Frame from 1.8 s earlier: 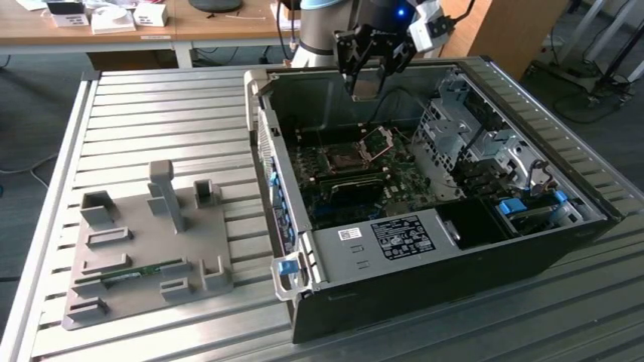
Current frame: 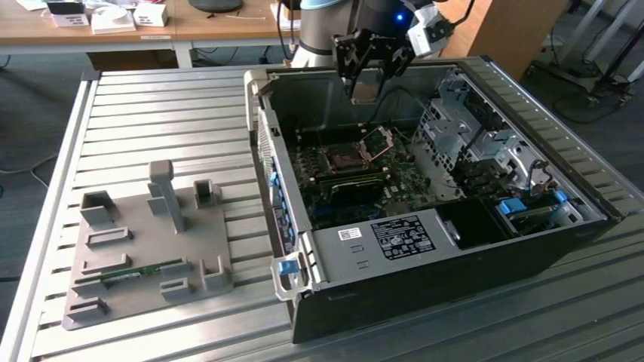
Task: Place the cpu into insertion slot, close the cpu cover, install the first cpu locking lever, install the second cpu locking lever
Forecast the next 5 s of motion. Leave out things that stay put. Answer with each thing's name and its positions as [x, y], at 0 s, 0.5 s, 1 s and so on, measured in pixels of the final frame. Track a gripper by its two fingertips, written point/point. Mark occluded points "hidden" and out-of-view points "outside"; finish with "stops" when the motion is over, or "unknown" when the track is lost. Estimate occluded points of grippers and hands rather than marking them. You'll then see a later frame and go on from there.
square silver CPU: [364, 94] [364, 96] [363, 99] [362, 102] stops

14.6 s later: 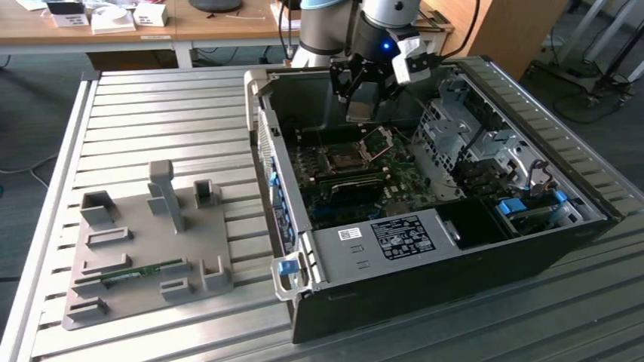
square silver CPU: [359, 112] [359, 112] [359, 113] [359, 114] [359, 115] [359, 116] [359, 119] [358, 122] stops
gripper: [372, 112]/[349, 111] [372, 113]/[349, 111] [373, 114]/[349, 111] [373, 115]/[350, 111] [374, 117]/[351, 111] [374, 119]/[351, 112] [374, 122]/[352, 114] [373, 126]/[353, 117] stops

